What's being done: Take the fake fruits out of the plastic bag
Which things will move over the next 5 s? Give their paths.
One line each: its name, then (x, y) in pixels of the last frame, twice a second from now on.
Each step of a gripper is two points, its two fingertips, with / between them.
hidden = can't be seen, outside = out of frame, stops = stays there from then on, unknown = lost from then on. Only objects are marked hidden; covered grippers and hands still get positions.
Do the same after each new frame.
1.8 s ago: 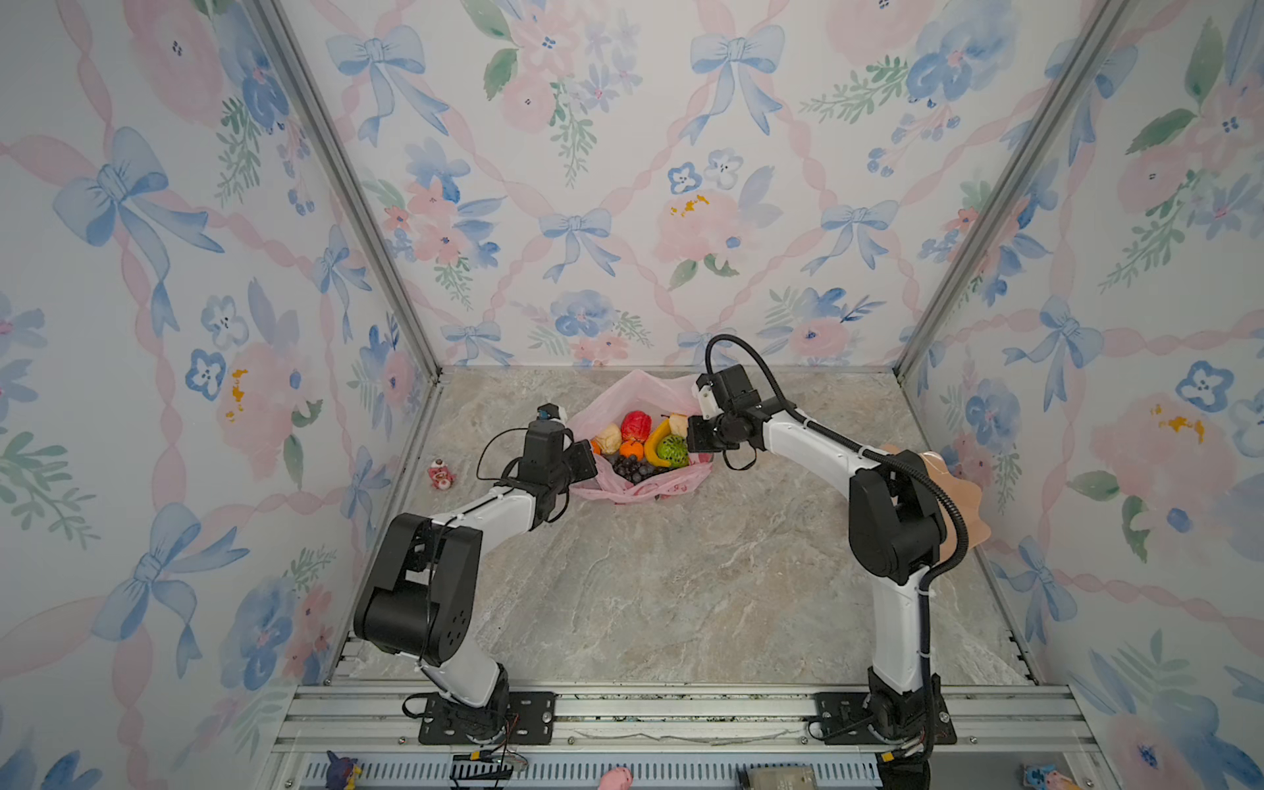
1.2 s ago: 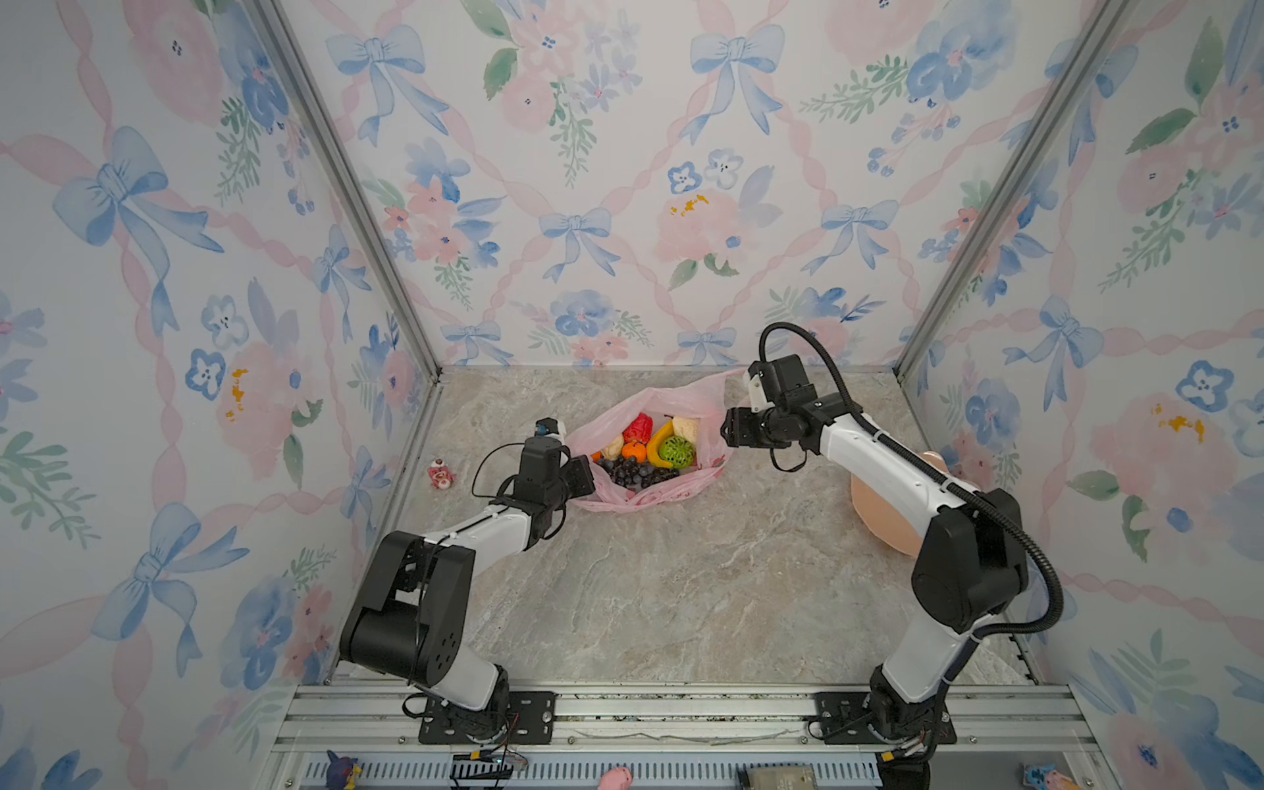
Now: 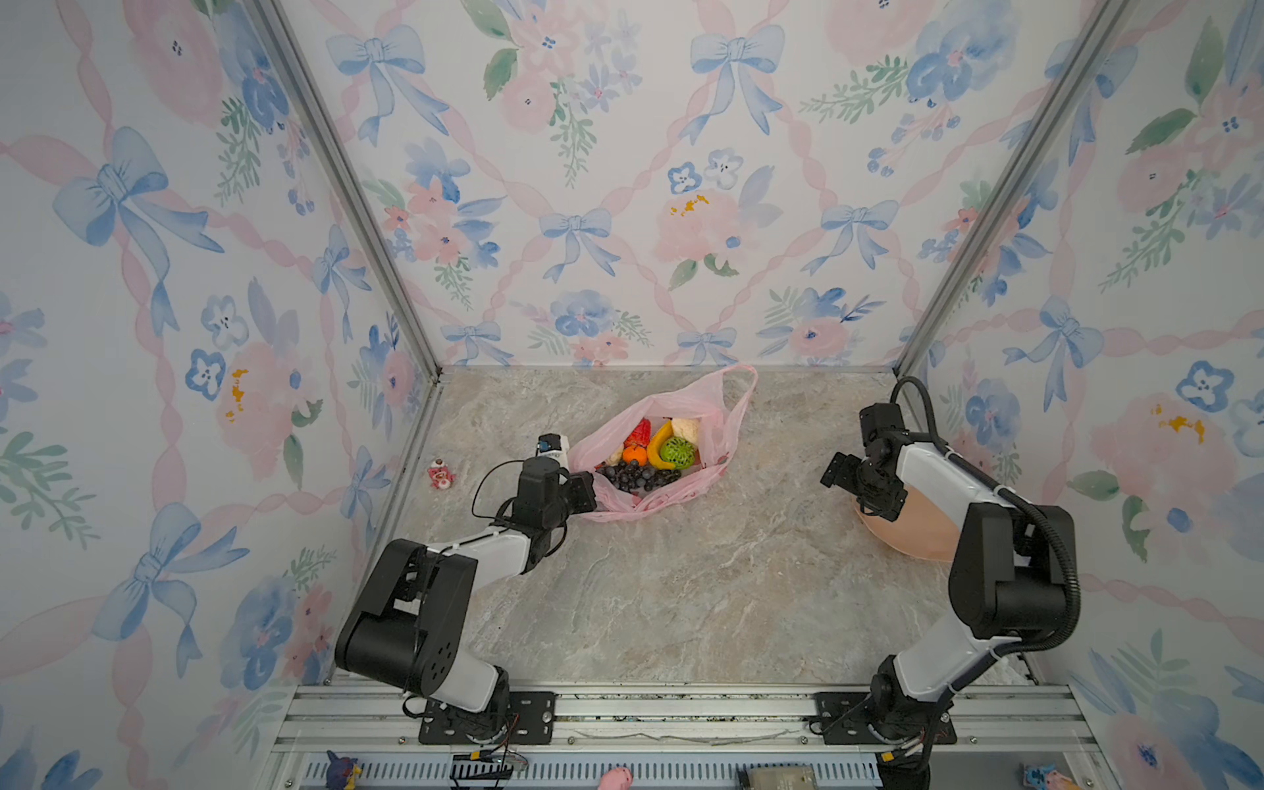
peach scalloped bowl: (924, 508) (909, 512) (882, 515) (855, 518) (841, 519) (831, 529) (810, 559) (800, 575) stops
robot's left gripper: (593, 478)/(594, 478) (593, 477)/(594, 477) (592, 477)/(593, 477) (590, 477)/(591, 477) (590, 479)/(591, 478) (591, 478)/(592, 478) (591, 478)/(592, 478) (591, 476)/(592, 476) (591, 475)/(592, 475) (587, 477)/(587, 477) (557, 481)/(558, 480)
robot's right gripper: (830, 485)/(874, 510) (802, 495)/(846, 514) (743, 511)/(790, 522) (819, 452)/(866, 470) (854, 449)/(896, 471) (825, 464)/(858, 488) (797, 492)/(834, 511) (782, 502)/(824, 514) (695, 426)/(735, 419) (693, 426)/(714, 420) (707, 442)/(708, 442)

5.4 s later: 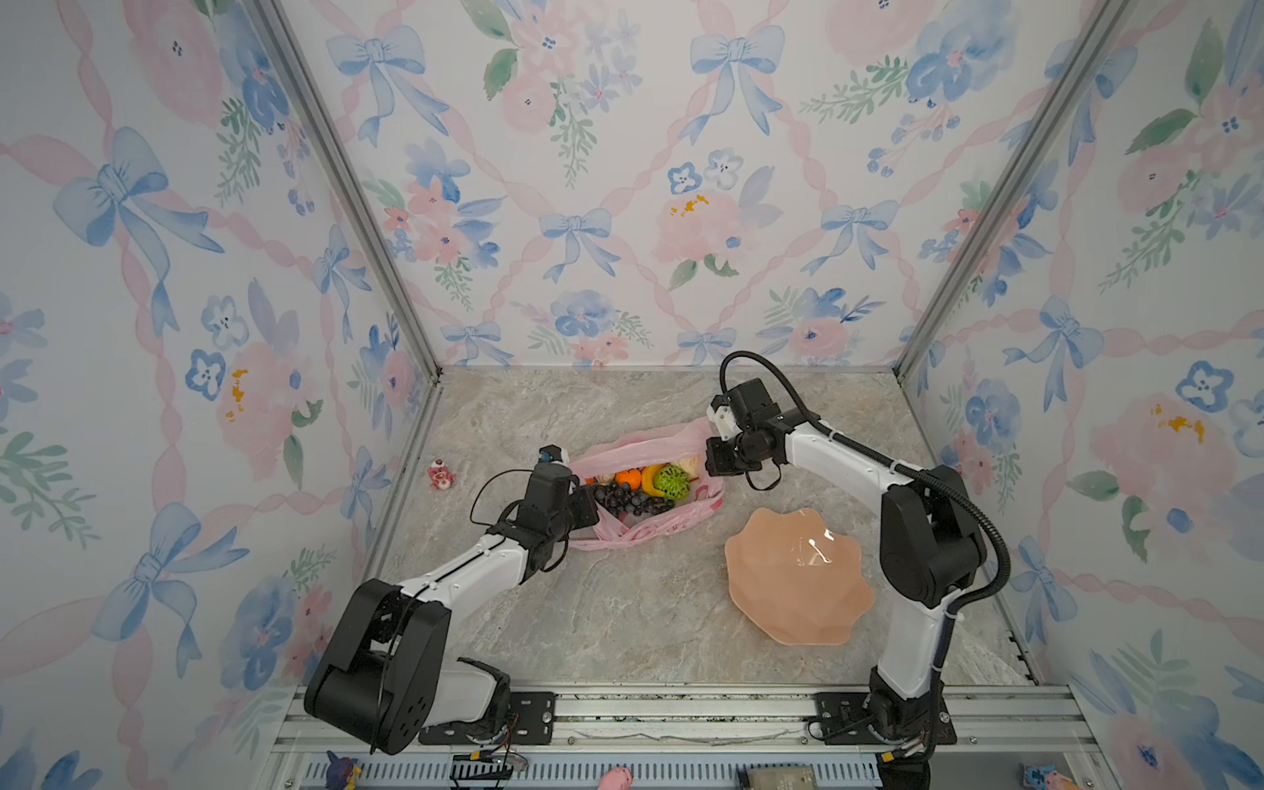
robot's right gripper: (706, 467)/(706, 467) (703, 446)/(712, 447) (687, 461)/(728, 445) (672, 418)/(715, 403) (682, 442)/(716, 429) (660, 458)/(681, 448) (651, 448)/(672, 434) (651, 448)/(670, 432) (651, 443)/(662, 432) (657, 437)/(657, 437) (669, 431)/(670, 430)

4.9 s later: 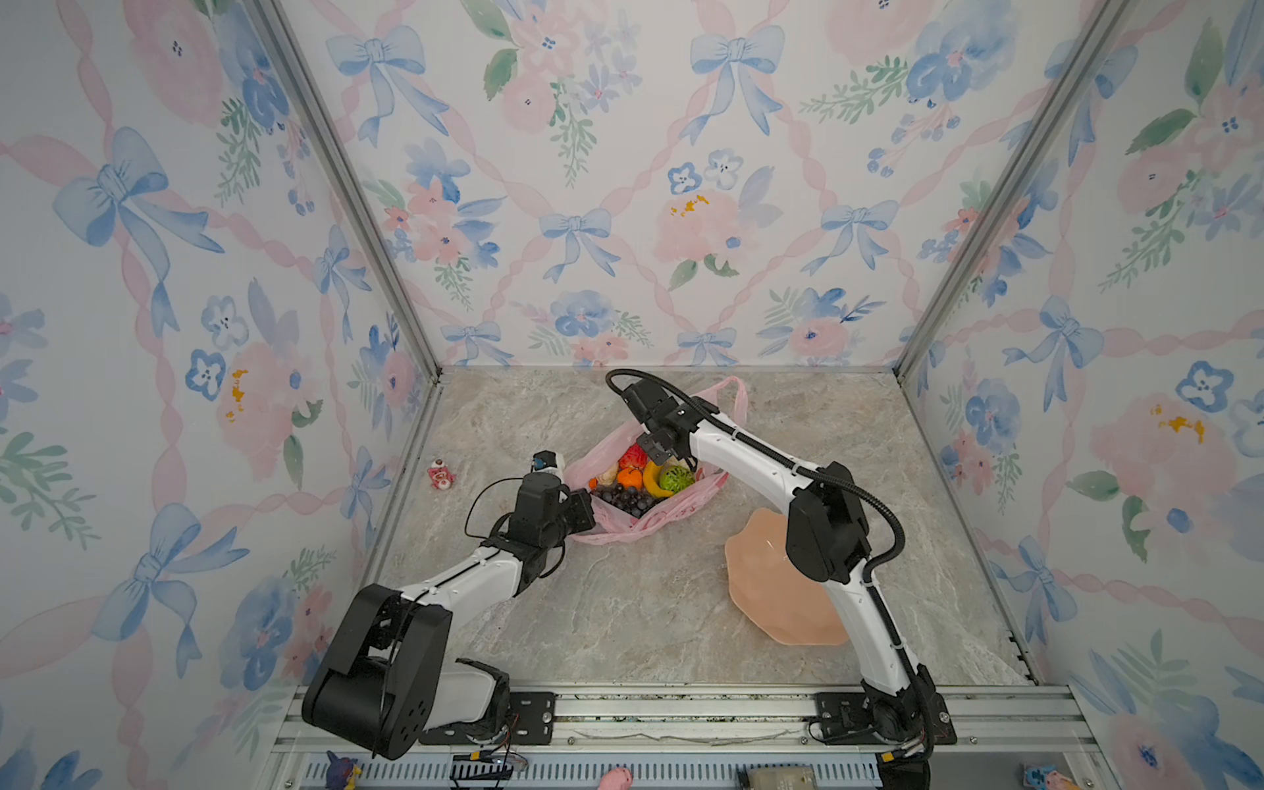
pale yellow pear: (675, 458) (703, 465) (738, 480) (786, 531) (794, 561) stops
robot's right gripper: (666, 435)/(666, 434) (685, 428)/(685, 428) (738, 441)/(738, 441) (790, 498)/(790, 498) (800, 528)/(801, 528) (796, 531)/(807, 531) (789, 527)/(813, 528) (754, 495)/(784, 495) (672, 454)/(700, 453) (629, 452)/(654, 450) (619, 462)/(644, 453)

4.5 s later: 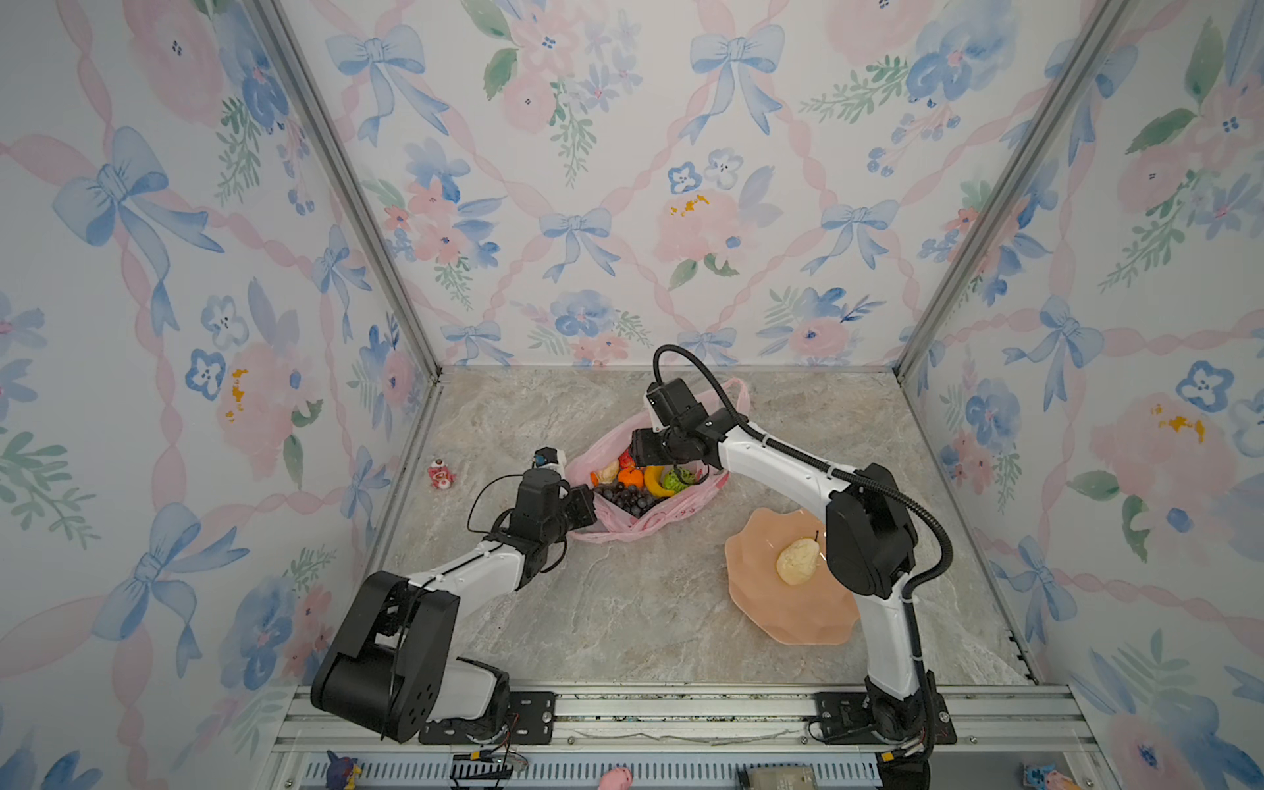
red apple: (634, 456) hidden hidden hidden hidden hidden (657, 445) (719, 487) (763, 559) (776, 589) (772, 577)
robot's right gripper: (629, 452)/(654, 450) (619, 462)/(644, 453) (622, 461)/(647, 438) (621, 464)/(646, 438) (623, 459)/(642, 440) (628, 456)/(650, 440) (646, 449)/(671, 439) (711, 477)/(738, 473) (750, 559)/(779, 565) (765, 578)/(791, 595) (765, 565)/(785, 586)

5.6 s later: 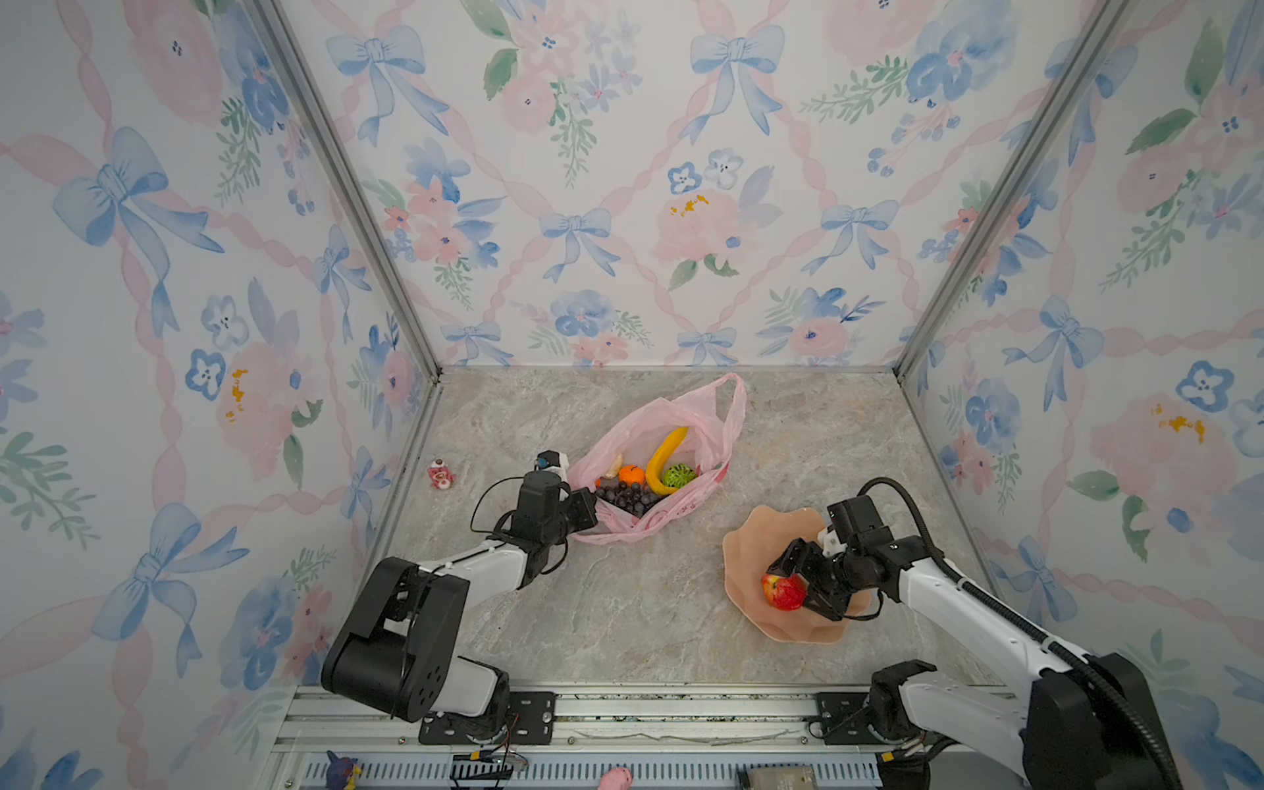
robot's right gripper: (770, 571)/(800, 601) (776, 566)/(811, 597) (759, 556)/(793, 579) (745, 557)/(780, 577) (757, 570)/(793, 590) (742, 528)/(777, 543) (671, 458)/(701, 462) (672, 466)/(702, 466) (668, 473)/(700, 472) (663, 474)/(696, 473) (663, 452)/(694, 453)

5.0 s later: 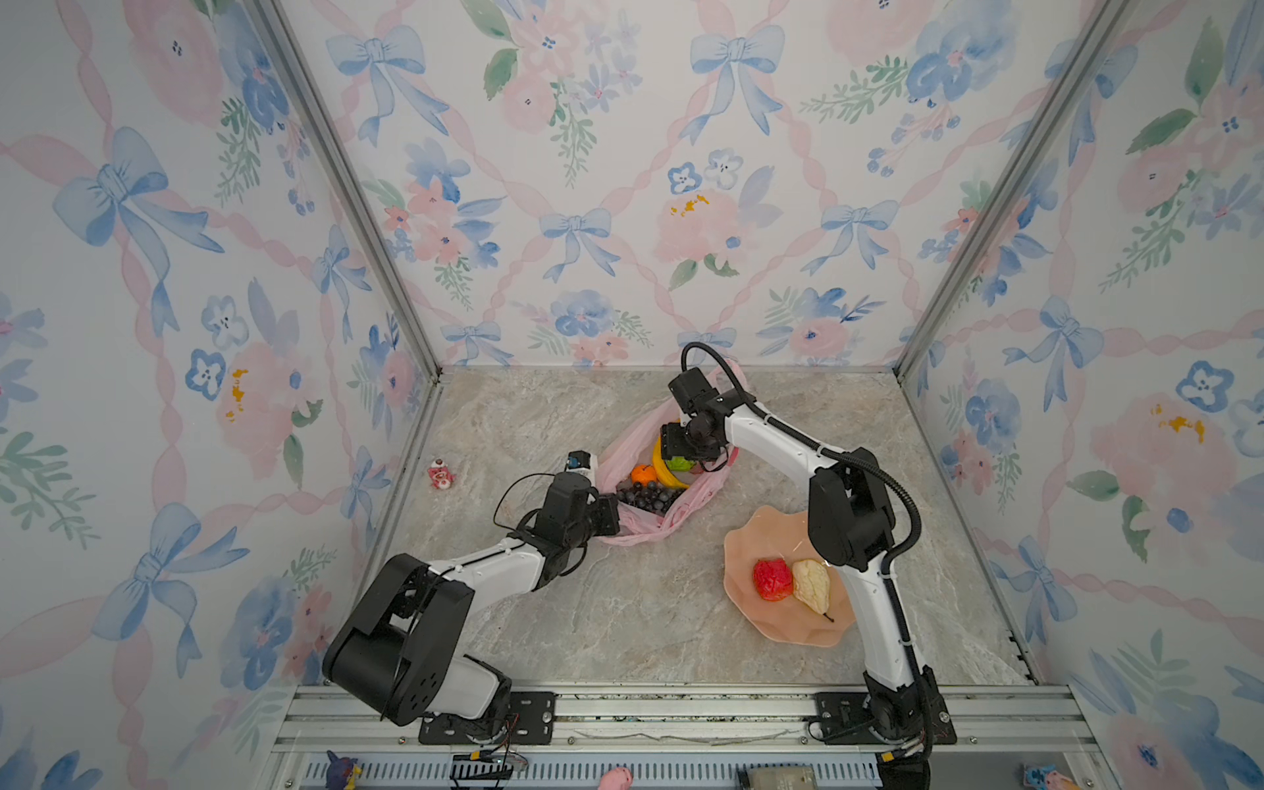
bumpy green fruit: (679, 458) (679, 457) (684, 453) (706, 452) (769, 483) (783, 526) (784, 538) (780, 541) stops
robot's right gripper: (664, 452)/(694, 453) (664, 457)/(692, 457) (668, 456)/(692, 457) (689, 450)/(712, 455) (761, 482)/(783, 493) (773, 529)/(793, 542) (768, 530)/(789, 544) (771, 531)/(801, 551) (760, 512)/(792, 522) (761, 525)/(793, 534) (770, 537)/(802, 546)

